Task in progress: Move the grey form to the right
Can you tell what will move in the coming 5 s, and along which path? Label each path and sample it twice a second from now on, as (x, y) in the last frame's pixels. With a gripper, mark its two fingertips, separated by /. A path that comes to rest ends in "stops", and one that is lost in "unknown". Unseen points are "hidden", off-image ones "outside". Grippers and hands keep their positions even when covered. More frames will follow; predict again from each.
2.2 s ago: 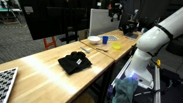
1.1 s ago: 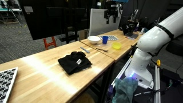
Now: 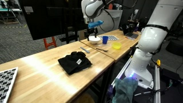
gripper: (95, 38)/(89, 41) (87, 40)/(81, 43) (82, 45)/(75, 47) (84, 45)/(77, 48) (84, 45)/(77, 48) (84, 45)/(77, 48) (84, 45)/(78, 48) (84, 48)/(77, 50) (84, 49)/(78, 51) (85, 49)/(79, 51) (86, 49)/(80, 51)

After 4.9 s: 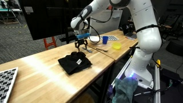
grey-blue plastic fork: (87, 50) (87, 50) (87, 50) (85, 51) (84, 51) (84, 50) (85, 47) (87, 44) (91, 43) (96, 45) (100, 45)
gripper: (86, 49)/(80, 51) (87, 48)/(81, 51) (88, 49)/(82, 51) (85, 50)/(82, 51) (83, 50)/(82, 50) (84, 49)/(83, 50) (85, 45)/(83, 46) (87, 43)/(86, 43) (90, 43)/(89, 43) (96, 44)/(95, 44) (100, 44)/(99, 44)

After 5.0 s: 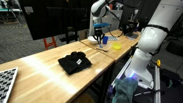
grey-blue plastic fork: (100, 45) (105, 43) (110, 40) (108, 40) (108, 41) (111, 41) (110, 44) (109, 47) (109, 51) (109, 52) (110, 53)
gripper: (100, 44)/(99, 44) (105, 43)/(103, 43) (109, 40)/(108, 40) (107, 38)/(106, 38) (108, 41)/(107, 41) (111, 40)/(110, 41) (111, 44)/(110, 44) (109, 48)/(108, 48) (110, 51)/(108, 51) (111, 51)/(108, 52) (111, 47)/(104, 48)

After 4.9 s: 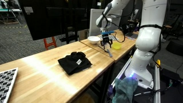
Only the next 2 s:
gripper: (111, 48)/(105, 49) (109, 41)/(102, 43) (105, 38)/(98, 40) (95, 38)/(89, 40) (89, 39)/(83, 41)

